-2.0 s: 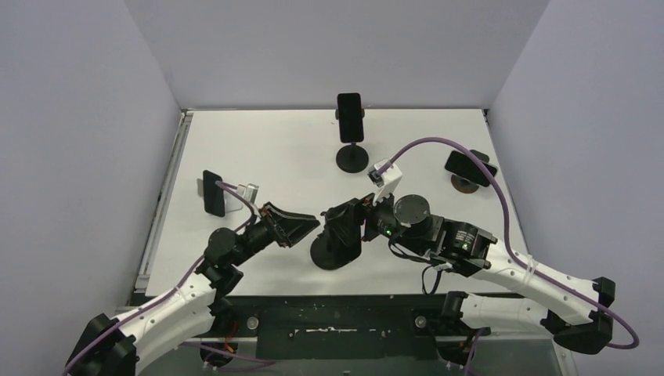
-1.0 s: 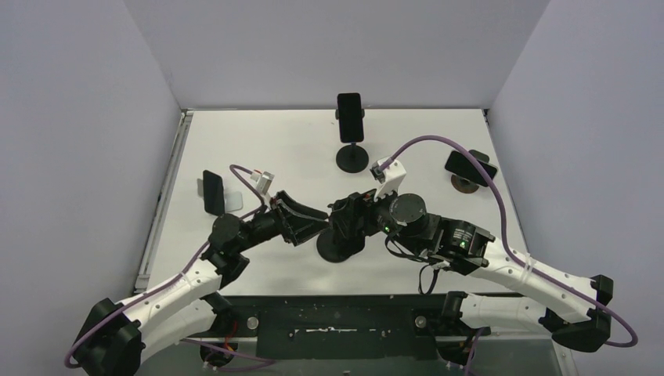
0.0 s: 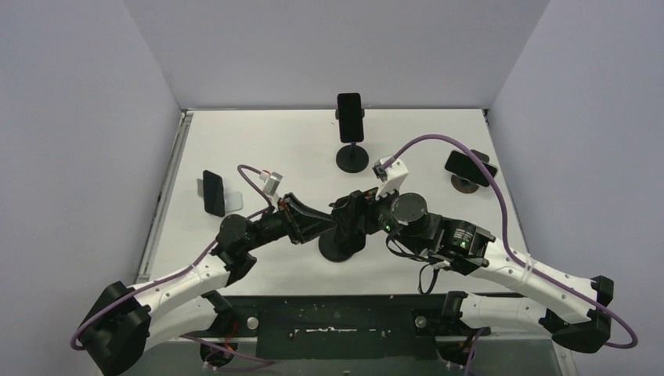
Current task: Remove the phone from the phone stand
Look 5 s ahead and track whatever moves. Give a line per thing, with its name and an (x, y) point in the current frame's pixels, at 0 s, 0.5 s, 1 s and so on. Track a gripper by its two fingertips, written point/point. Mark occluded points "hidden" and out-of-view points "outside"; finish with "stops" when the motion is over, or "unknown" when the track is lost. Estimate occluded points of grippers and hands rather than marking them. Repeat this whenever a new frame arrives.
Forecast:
black phone: (351, 228) (349, 227) (339, 231) (334, 225) (343, 207) (337, 196) (329, 186) (326, 183) (326, 184) (320, 185) (289, 196)
robot's left gripper: (336, 219)/(337, 221) (337, 218)/(336, 221) (337, 218)/(337, 220) (334, 219)/(336, 225) (300, 195)/(314, 203) (276, 167)/(299, 187) (301, 179)/(319, 197) (311, 184)/(322, 196) (318, 186)/(324, 193) (316, 191)/(319, 193) (284, 195)/(286, 195)
robot's right gripper: (334, 211)/(360, 200) (336, 215)/(359, 202) (323, 218)/(342, 202) (324, 212)/(342, 194) (335, 190)/(357, 174) (328, 158)/(358, 151) (316, 162)/(346, 155) (313, 163)/(342, 156) (311, 165)/(339, 157) (305, 169)/(341, 159) (325, 165)/(360, 153)

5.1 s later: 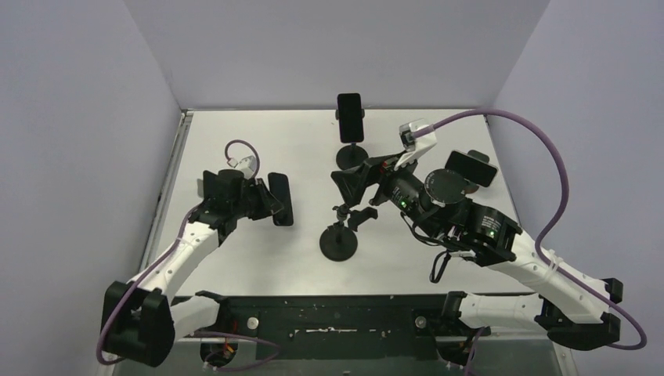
black phone: (280, 199) (295, 211) stops
robot's left gripper: (280, 206)/(282, 206) (294, 217)/(296, 216) (297, 217)/(299, 216) (295, 216)/(298, 215) (285, 218)/(292, 214) (278, 211)/(294, 204) (285, 185)/(303, 184) (277, 180)/(295, 184) (275, 179)/(294, 183) (277, 180)/(296, 184) (280, 182)/(300, 188)
robot's right gripper: (332, 172)/(367, 159) (339, 187)/(371, 173) (338, 192)/(370, 179) (343, 193)/(374, 181) (343, 195)/(374, 183) (346, 194)/(378, 184) (368, 209)/(397, 202) (370, 216)/(388, 210) (371, 216)/(386, 210) (370, 214)/(382, 207) (368, 211)/(375, 208)

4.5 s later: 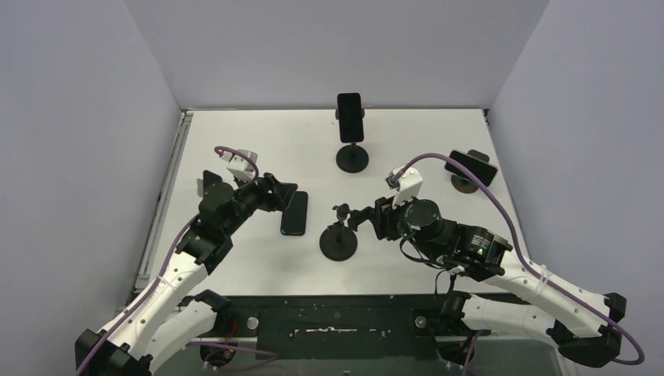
black clamp phone stand: (343, 232) (343, 232) (343, 232) (343, 232) (343, 232) (343, 231) (320, 189) (306, 155) (290, 138) stops
robot's left gripper: (277, 180)/(295, 184) (280, 182)/(300, 188) (296, 189)/(315, 204) (334, 204)/(343, 227) (342, 207)/(348, 222) (344, 208)/(349, 219) (306, 167)/(316, 173) (296, 133)/(307, 137) (279, 119)/(290, 120) stops
robot's right gripper: (370, 214)/(382, 208) (368, 211)/(375, 208) (368, 213)/(372, 211) (368, 214)/(371, 211) (367, 214)/(371, 212) (355, 223)/(382, 206) (366, 213)/(393, 195) (362, 216)/(389, 199) stops

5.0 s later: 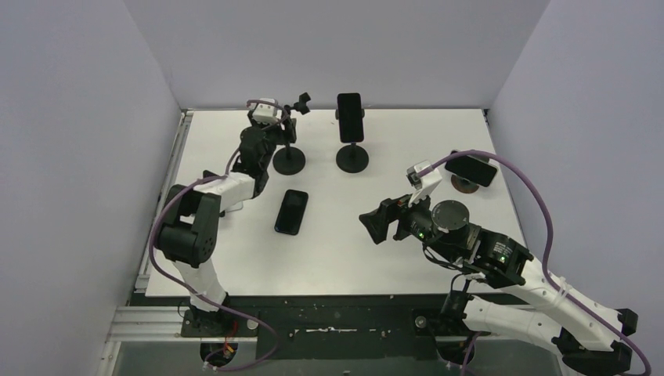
robot's left gripper: (275, 116)/(294, 119) (256, 117)/(286, 117) (281, 200)/(309, 199) (268, 227)/(294, 219) (276, 222)/(301, 213) (281, 224)/(306, 217) (258, 173)/(288, 168) (263, 181)/(291, 181) (275, 180)/(301, 187) (280, 182)/(306, 192) (286, 185)/(311, 197)
robot's right gripper: (361, 216)/(388, 201) (358, 215)/(386, 201) (351, 219)/(378, 205) (352, 219)/(379, 207) (352, 219)/(378, 207) (352, 219)/(379, 207) (355, 188)/(391, 186) (442, 154)/(470, 173) (492, 161)/(512, 187) (484, 133)/(505, 152) (490, 167)/(506, 187)

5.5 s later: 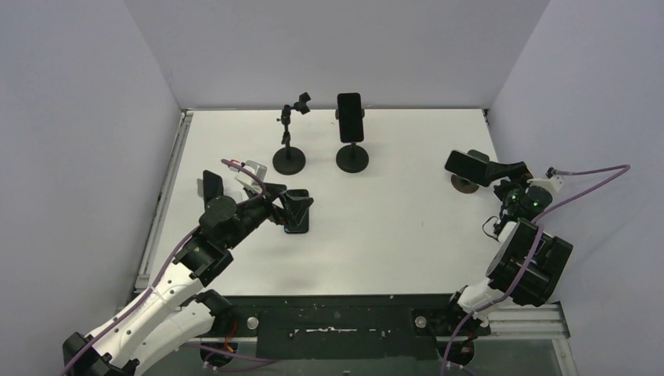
phone with light-coloured rim: (471, 168) (471, 168) (471, 168) (470, 168) (469, 168) (467, 168) (459, 164) (455, 162) stops
phone stand with round wooden base: (469, 173) (469, 173) (469, 173) (468, 173) (468, 173) (466, 173) (458, 171) (455, 170) stops
robot's right gripper: (491, 163)/(504, 179) (487, 164)/(499, 179) (503, 142)/(518, 157) (478, 148)/(492, 156) (478, 151)/(490, 156) (479, 152)/(486, 155) (474, 152)/(476, 153) (467, 150)/(468, 150) (464, 152)/(466, 153) (460, 160)/(469, 163) (464, 159)/(475, 165)

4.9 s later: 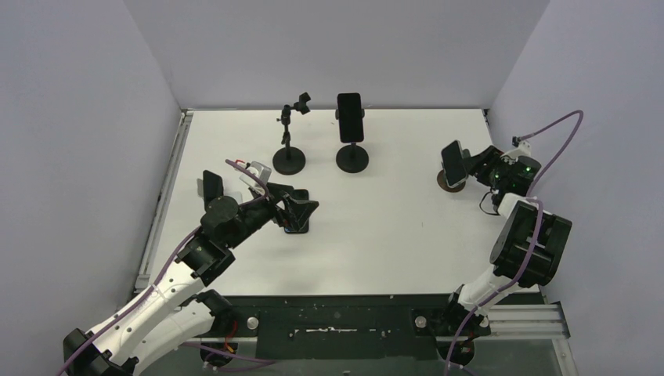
phone with light-coloured rim: (453, 164) (453, 164) (453, 164) (453, 164) (453, 164) (442, 171) (422, 177) (397, 190) (380, 201) (376, 204) (376, 206)
phone stand with round wooden base: (452, 171) (452, 171) (452, 171) (452, 171) (452, 171) (441, 179) (422, 184) (398, 196) (383, 206) (379, 209) (378, 211)
robot's left gripper: (294, 187)/(318, 201) (294, 187)/(318, 202) (294, 187)/(318, 202) (294, 187)/(318, 202) (294, 188)/(318, 202) (294, 188)/(318, 202) (294, 188)/(318, 203) (295, 189)/(319, 203) (297, 191)/(321, 204) (298, 195)/(322, 202) (297, 208)/(319, 197)
robot's right gripper: (464, 160)/(475, 166) (467, 156)/(475, 161) (469, 157)/(473, 160) (469, 157)/(473, 160) (469, 157)/(470, 158) (460, 162)/(461, 162) (436, 169)/(437, 169) (408, 179)/(409, 180) (390, 191)/(391, 191) (384, 196)/(386, 196) (380, 197)/(394, 194)

